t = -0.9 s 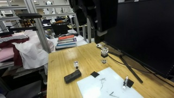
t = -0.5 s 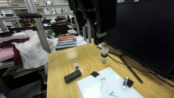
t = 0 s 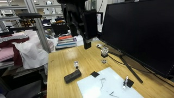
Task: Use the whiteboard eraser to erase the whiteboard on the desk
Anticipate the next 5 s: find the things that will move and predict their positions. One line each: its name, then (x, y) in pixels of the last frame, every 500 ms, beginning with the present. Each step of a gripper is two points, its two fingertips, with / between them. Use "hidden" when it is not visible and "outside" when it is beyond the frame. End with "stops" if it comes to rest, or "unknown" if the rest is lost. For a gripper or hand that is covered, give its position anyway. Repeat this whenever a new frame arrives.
gripper: (88, 48)/(75, 37) (78, 58)/(68, 49) (75, 61)/(66, 52) (69, 70)/(59, 62) (69, 70)/(60, 62) (70, 77)/(61, 70) (72, 76)/(62, 70) (73, 77)/(65, 71) (75, 77)/(67, 72) (75, 77)/(67, 72) (76, 79)/(67, 74)

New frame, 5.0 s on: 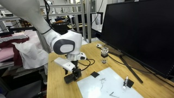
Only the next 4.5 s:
black whiteboard eraser: (73, 76) (73, 77) (74, 77) (78, 76) (87, 77) (93, 77) (97, 77) (98, 78) (100, 80) (103, 83)
gripper: (76, 79)/(67, 74) (76, 78)/(70, 75) (76, 78)/(72, 76) (81, 77)/(76, 75) (91, 78)/(85, 76) (99, 77)/(91, 76) (101, 77)/(94, 76) (101, 79)/(94, 78) (103, 80)/(96, 79) (108, 87)/(101, 85)

